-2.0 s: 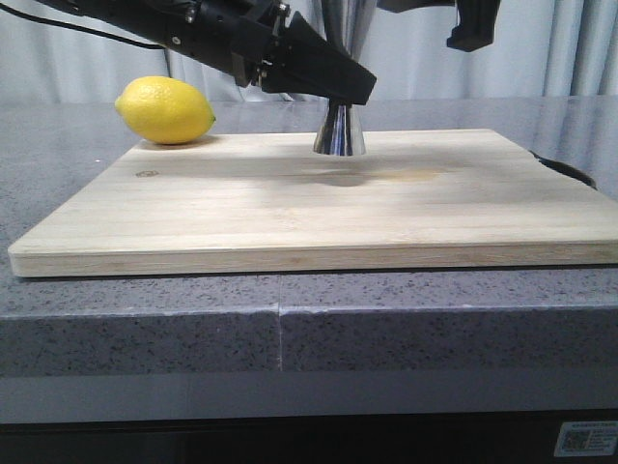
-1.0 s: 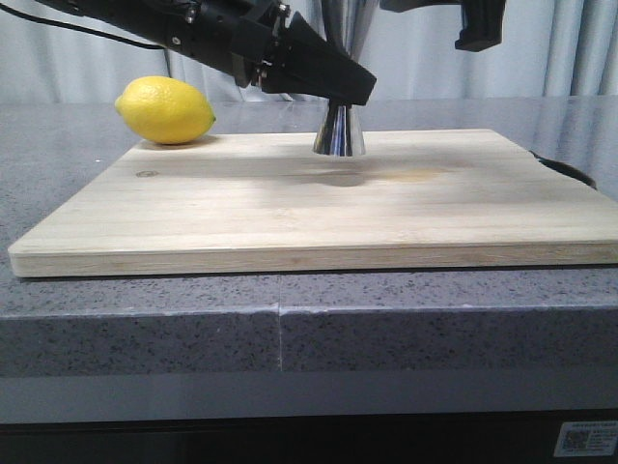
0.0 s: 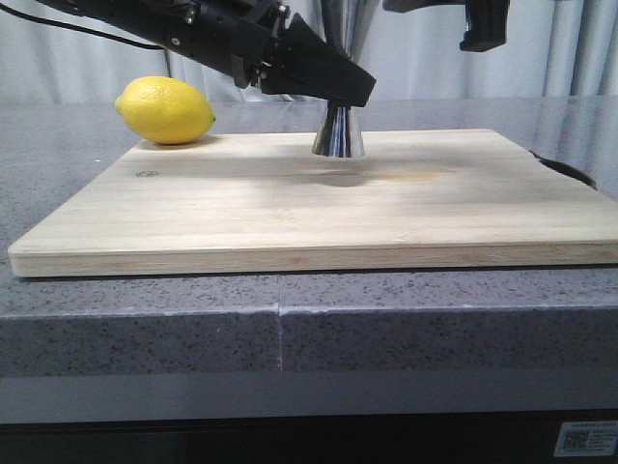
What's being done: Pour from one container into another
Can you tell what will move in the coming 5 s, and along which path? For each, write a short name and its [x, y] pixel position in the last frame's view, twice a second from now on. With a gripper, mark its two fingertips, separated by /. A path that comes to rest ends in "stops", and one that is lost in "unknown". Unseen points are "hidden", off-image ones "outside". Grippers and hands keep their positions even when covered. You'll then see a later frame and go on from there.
small glass beaker: hidden hidden hidden hidden hidden hidden hidden hidden [434, 0] [480, 1] [485, 14]
robot's right gripper: [389, 3]/outside outside outside outside outside outside outside outside outside outside [461, 25]/[497, 11]

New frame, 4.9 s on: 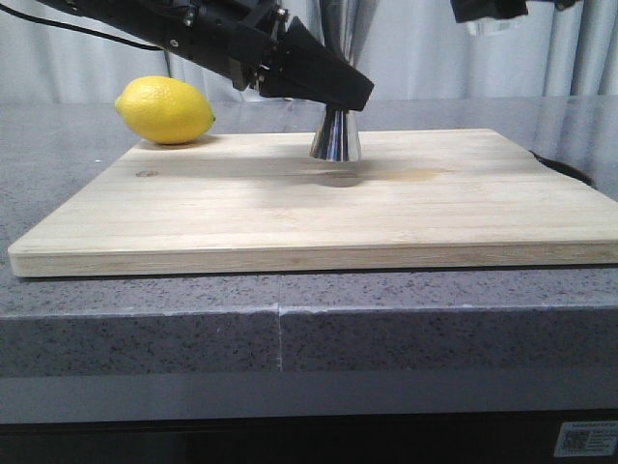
small glass beaker: [490, 4] [467, 54] [452, 98] [472, 119] [467, 118] [463, 118] stops
robot's right gripper: [464, 10]/outside [433, 72]/[468, 61] [427, 114]/[460, 104] [445, 130]/[478, 121] [438, 131]/[471, 123] [432, 132]/[464, 124] [430, 132]/[462, 124] [429, 134]/[463, 125] [425, 142]/[466, 131] [432, 134]/[474, 122] [440, 124]/[483, 112]

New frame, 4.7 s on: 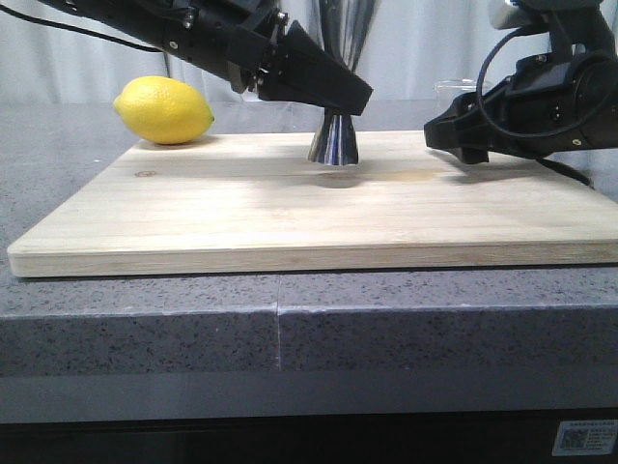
steel jigger: [341, 83] [341, 83] [341, 83] [341, 83] [342, 79] [305, 60] [301, 60] [299, 64] [298, 66] [295, 69] [287, 48]
robot's left gripper: [368, 97]/[369, 98] [368, 97]/[369, 98] [368, 97]/[369, 98] [368, 97]/[369, 98] [370, 92]/[372, 93] [330, 78]/[332, 78] [325, 78]/[328, 77] [324, 81]/[326, 81] [323, 85]/[324, 86] [319, 90]/[321, 90] [314, 63]/[316, 62]
robot's right gripper: [433, 136]/[475, 124] [444, 117]/[489, 105] [448, 122]/[494, 111] [479, 87]/[529, 74] [516, 13]/outside [519, 16]/[575, 2] [521, 22]/[577, 7] [522, 25]/[578, 11] [522, 26]/[578, 11] stops

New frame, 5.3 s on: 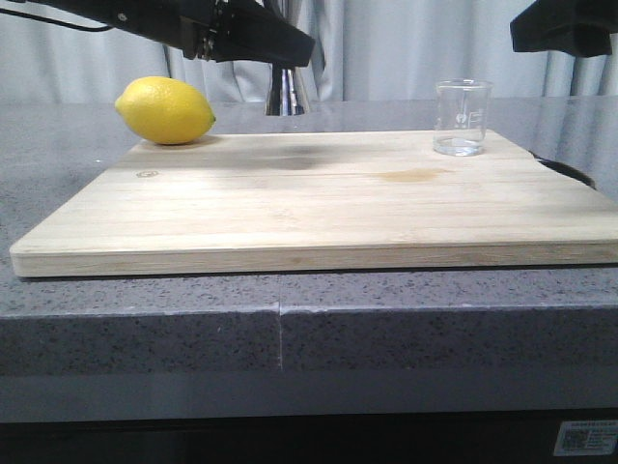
steel jigger: [284, 35] [281, 58] [278, 71] [277, 74] [276, 78] [277, 85] [278, 93] [278, 93] stops
robot's left gripper: [311, 52]/[313, 51] [305, 101]/[307, 100] [304, 88]/[306, 87] [304, 89]/[305, 89] [302, 94]/[303, 95] [303, 105]/[304, 107] [304, 109]/[305, 111] [304, 109]/[305, 111] [304, 109]/[305, 111] [303, 112]/[304, 114] [302, 116]/[302, 119]

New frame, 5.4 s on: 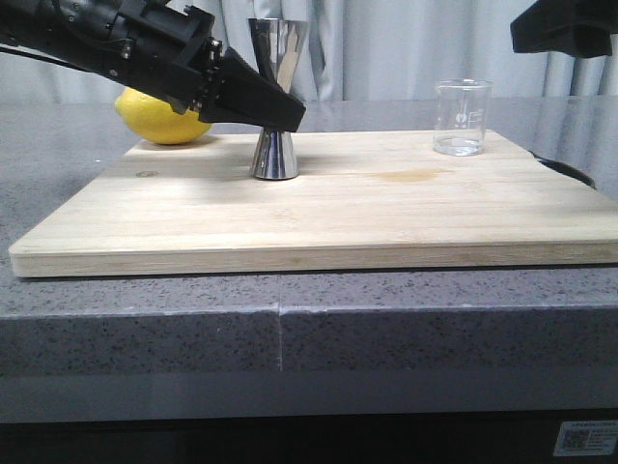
robot's left gripper: [301, 118]/[301, 121] [300, 119]/[301, 122] [299, 122]/[300, 124] [298, 123]/[298, 126] [293, 133]/[294, 136] [291, 138]/[291, 142] [288, 146]/[288, 151] [286, 149]/[287, 153] [284, 151]/[285, 155] [268, 140]/[269, 142] [256, 120]/[257, 123]

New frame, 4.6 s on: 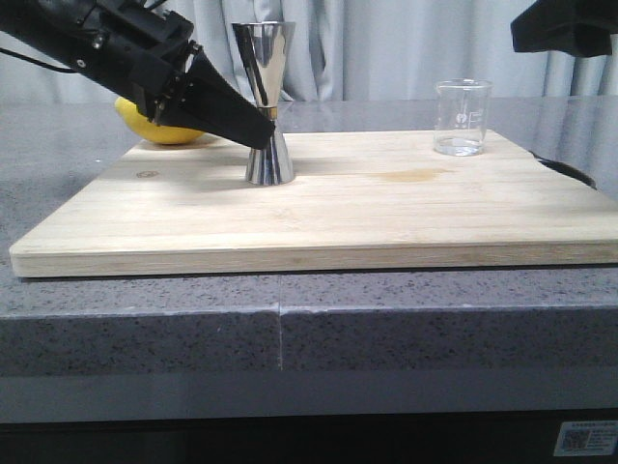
robot's left gripper: [266, 134]/[268, 136] [251, 115]/[251, 117] [215, 99]/[215, 100] [144, 0]/outside outside outside outside stops
robot's right gripper: [524, 33]/[580, 18] [524, 33]/[580, 18] [525, 33]/[580, 18] [526, 31]/[582, 18] outside outside outside stops

